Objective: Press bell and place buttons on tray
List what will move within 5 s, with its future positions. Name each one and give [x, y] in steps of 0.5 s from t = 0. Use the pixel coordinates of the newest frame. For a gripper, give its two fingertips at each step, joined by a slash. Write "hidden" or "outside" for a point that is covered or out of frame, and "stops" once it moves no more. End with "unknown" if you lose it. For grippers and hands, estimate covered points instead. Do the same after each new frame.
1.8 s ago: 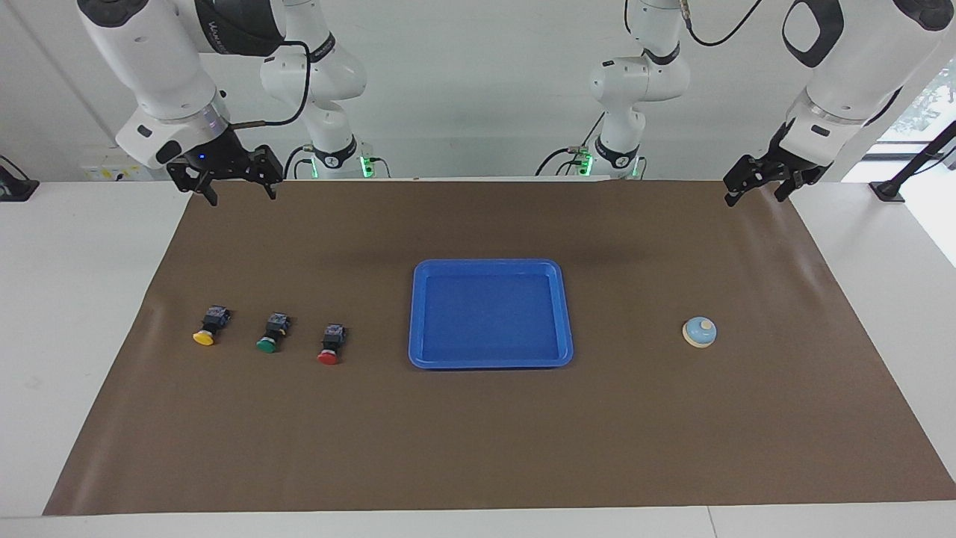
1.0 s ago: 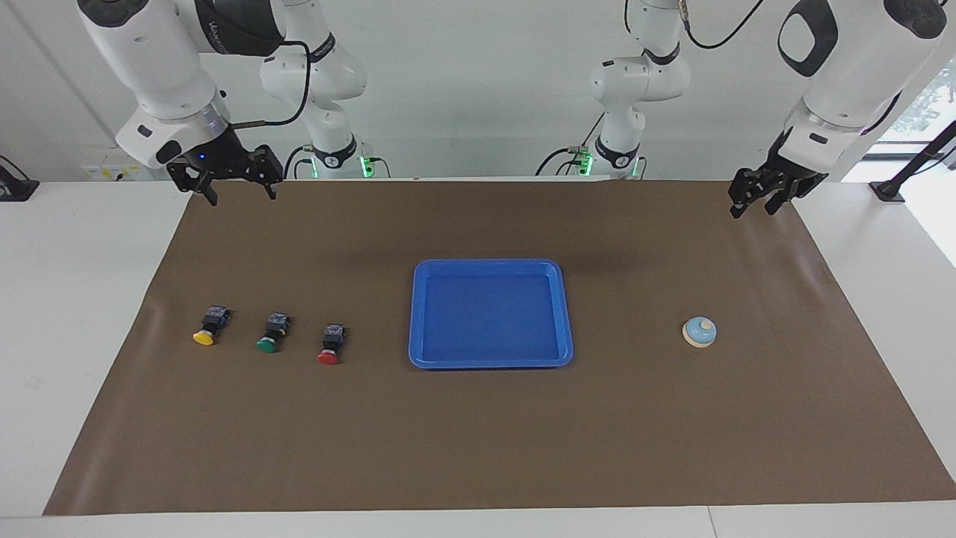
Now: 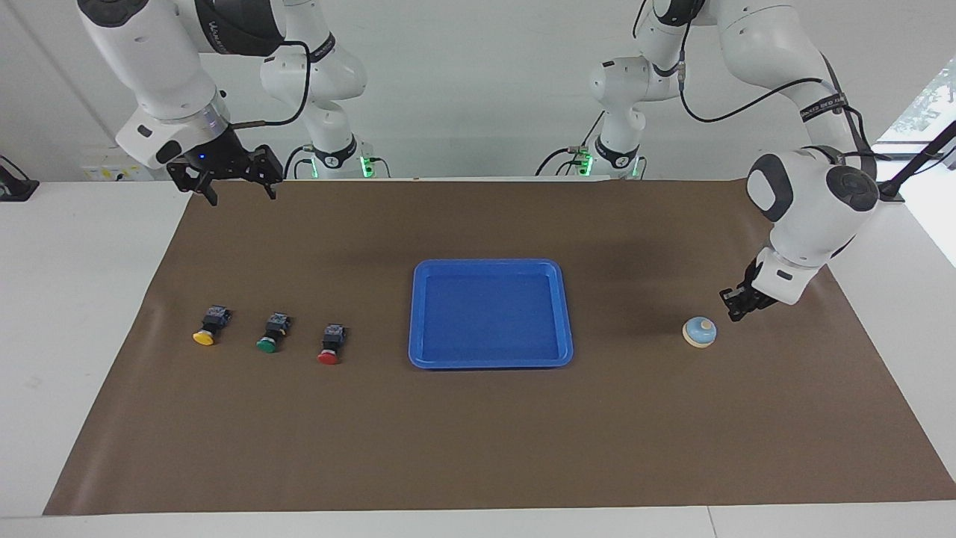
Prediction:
robot's left gripper: [734, 320]/[735, 320] [723, 319]/[724, 319] [714, 321]/[714, 321] [710, 323]/[711, 323] [717, 309]/[717, 309] [736, 244]/[757, 240] [730, 218]/[774, 210] [728, 213]/[772, 205] stops
robot's right gripper: [216, 200]/[271, 195] [216, 200]/[271, 195] [216, 200]/[271, 195] [216, 200]/[271, 195] [216, 200]/[271, 195] [216, 200]/[271, 195] [216, 200]/[271, 195] [216, 200]/[270, 195] [217, 200]/[271, 195] [248, 224]/[299, 223] [295, 285]/[339, 288]

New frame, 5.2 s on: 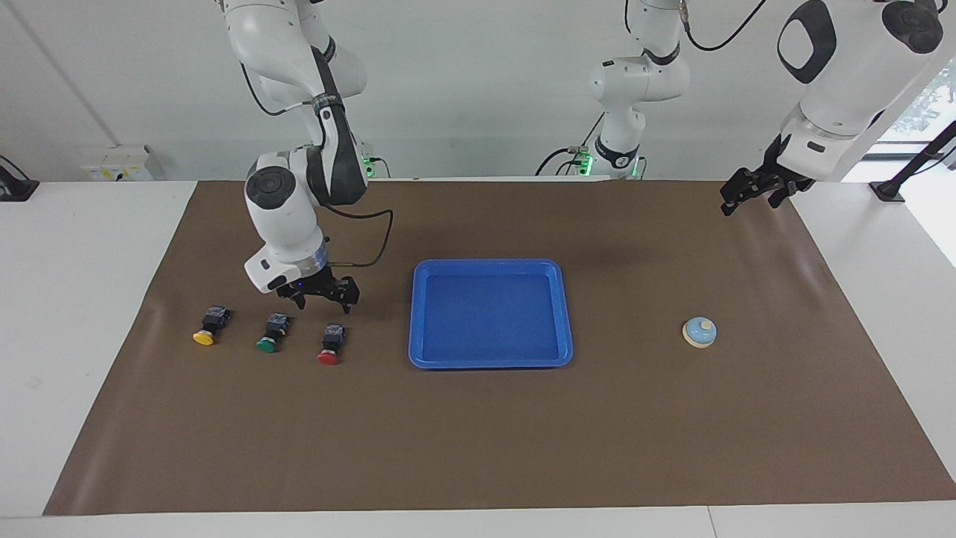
red push button: [332, 344] [332, 344] [332, 344] [332, 344] [395, 316] [441, 307] stops
robot's right gripper: [304, 307]/[346, 311] [311, 335]/[352, 338] [320, 340]/[346, 342] [326, 339]/[343, 341] [389, 308]/[409, 309] [444, 302]/[462, 303] [437, 310]/[454, 312] [420, 300]/[458, 306] [335, 299]/[377, 308] [246, 313]/[288, 320] [252, 320]/[290, 327]

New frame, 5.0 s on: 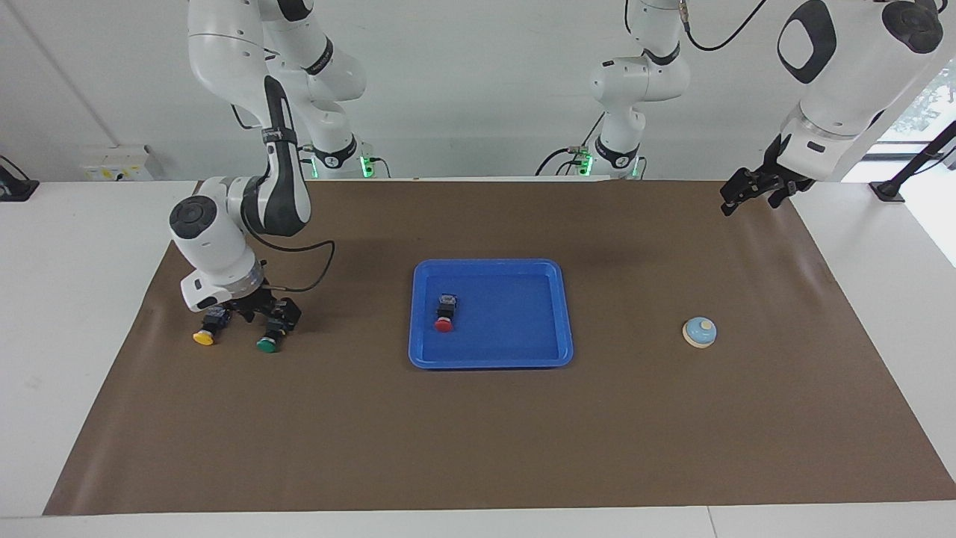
green push button: [273, 332] [273, 332] [275, 331] [333, 319] [444, 287] [484, 300] [483, 308] stops
robot's right gripper: [252, 320]/[290, 327] [262, 322]/[291, 327] [275, 325]/[292, 327] [339, 305]/[358, 307] [444, 275]/[462, 277] [475, 295]/[493, 296] [474, 301]/[491, 302] [461, 292]/[500, 296] [388, 289]/[430, 300] [260, 298]/[305, 306] [189, 306]/[232, 314]

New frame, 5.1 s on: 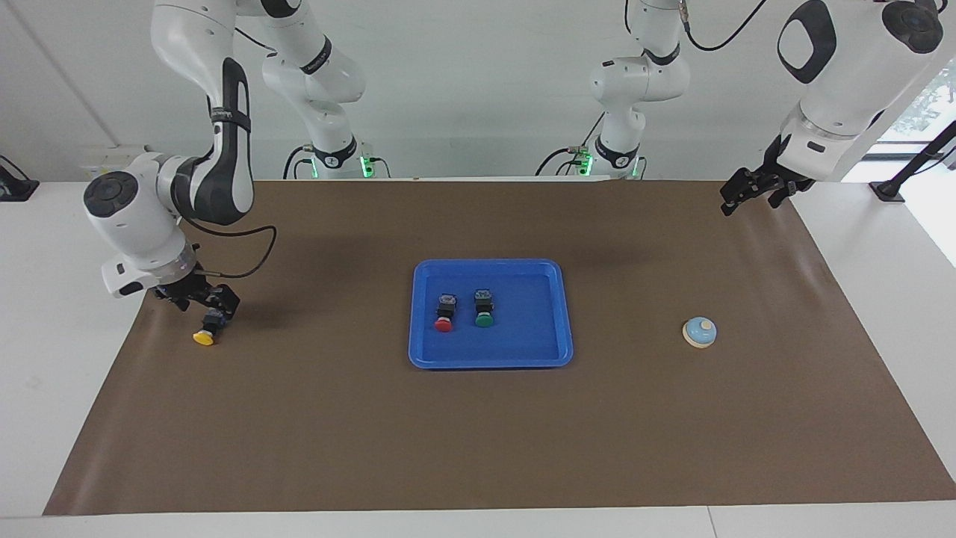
yellow push button: [212, 326] [212, 326] [210, 326] [218, 326] [242, 327] [358, 307] [456, 286] [520, 295] [519, 310] stops
robot's right gripper: [187, 307]/[229, 315] [182, 307]/[221, 315] [192, 308]/[230, 315] [208, 312]/[225, 315] [231, 314]/[249, 315] [353, 294]/[372, 296] [462, 258]/[480, 259] [511, 289]/[528, 290] [511, 299]/[528, 300] [497, 291]/[536, 294] [436, 304]/[479, 311]

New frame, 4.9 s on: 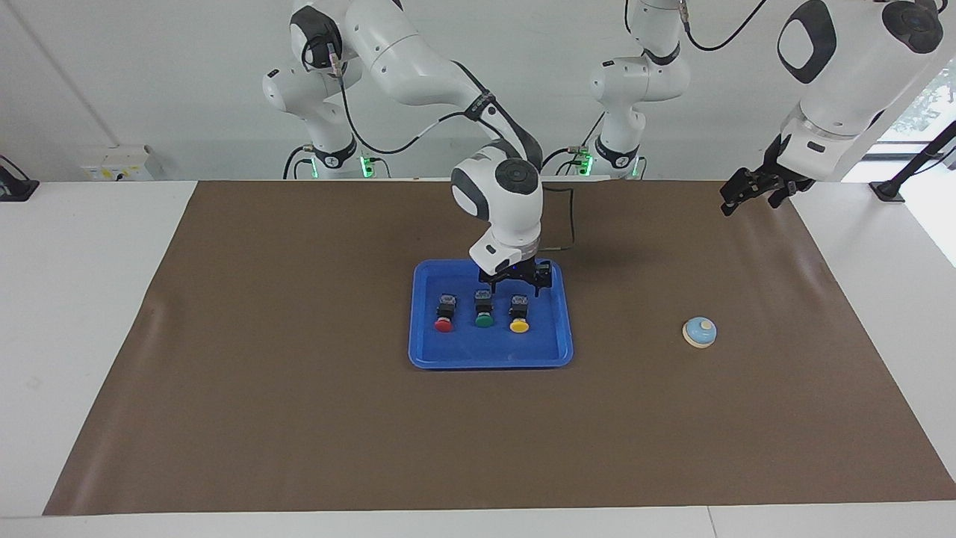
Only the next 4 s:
robot's left gripper: [729, 210]/[773, 202] [729, 210]/[773, 202] [726, 211]/[770, 203] [732, 253]/[751, 249] [719, 309]/[719, 309] [706, 311]/[706, 311] [705, 319]/[706, 319] [706, 320]/[706, 320] [714, 295]/[725, 293]
robot's right gripper: [465, 300]/[507, 307] [357, 303]/[404, 306] [270, 281]/[321, 277] [216, 213]/[271, 210] [212, 199]/[265, 198] stops

